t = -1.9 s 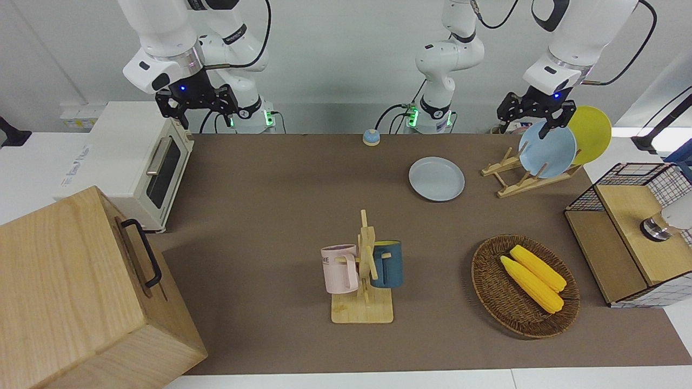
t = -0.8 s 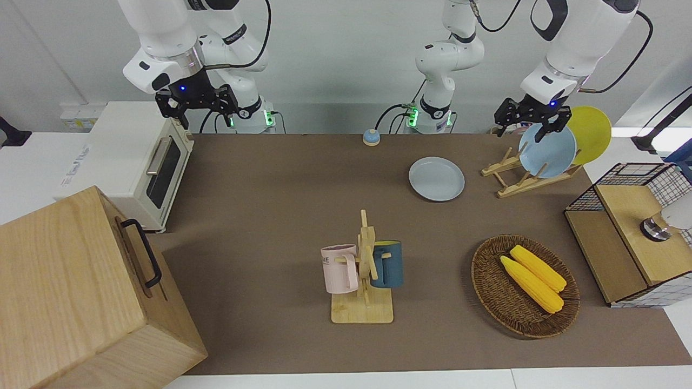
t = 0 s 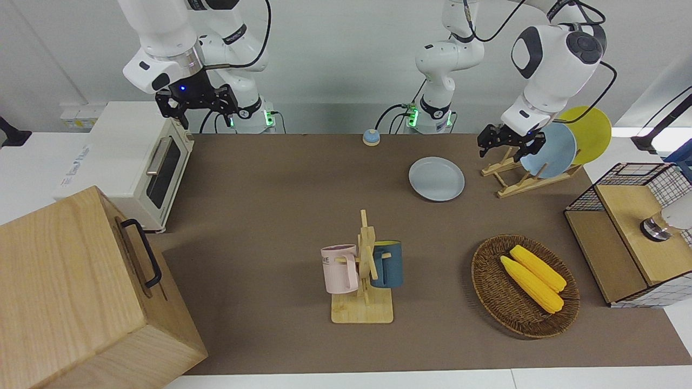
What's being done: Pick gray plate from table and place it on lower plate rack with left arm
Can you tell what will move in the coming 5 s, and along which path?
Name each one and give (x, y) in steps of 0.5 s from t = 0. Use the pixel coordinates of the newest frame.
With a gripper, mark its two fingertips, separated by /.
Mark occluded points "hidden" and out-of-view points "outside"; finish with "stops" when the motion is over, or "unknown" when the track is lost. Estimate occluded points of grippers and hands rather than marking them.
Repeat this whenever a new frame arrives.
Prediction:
gray plate: (437, 178) (437, 178) (437, 178) (437, 178) (437, 178) (437, 178) (435, 180) (435, 181) (437, 183) (444, 179) (457, 166)
right gripper: (481, 157)/(516, 162) (473, 165)/(505, 170) (460, 171)/(490, 176) (454, 174)/(482, 178) (450, 179)/(477, 182) (452, 181)/(469, 183) (455, 182)/(463, 183) (459, 182)/(461, 183) (463, 182)/(465, 183) (470, 177)/(473, 178) (487, 163)/(489, 164)

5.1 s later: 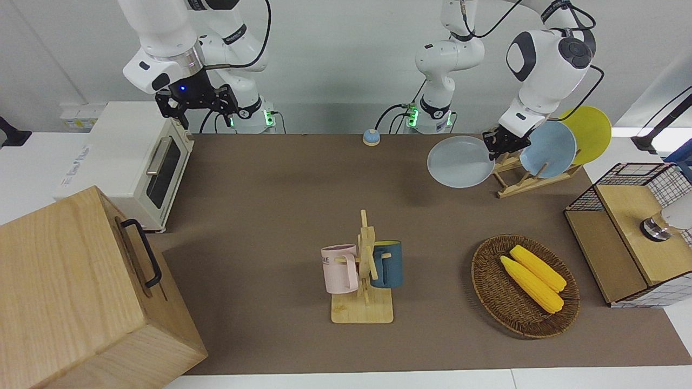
gray plate: (461, 162) (469, 159) (520, 151) (527, 151) (530, 158) (525, 161) (520, 163) (515, 165) stops
right gripper: (491, 159)/(493, 160) (500, 156)/(503, 157) (549, 138)/(551, 138) (554, 133)/(556, 133) (550, 139)/(553, 137) (542, 142)/(544, 140) (536, 144)/(538, 142) (531, 146)/(533, 144) (524, 152)/(541, 138) (520, 152)/(540, 139) (500, 154)/(533, 142)

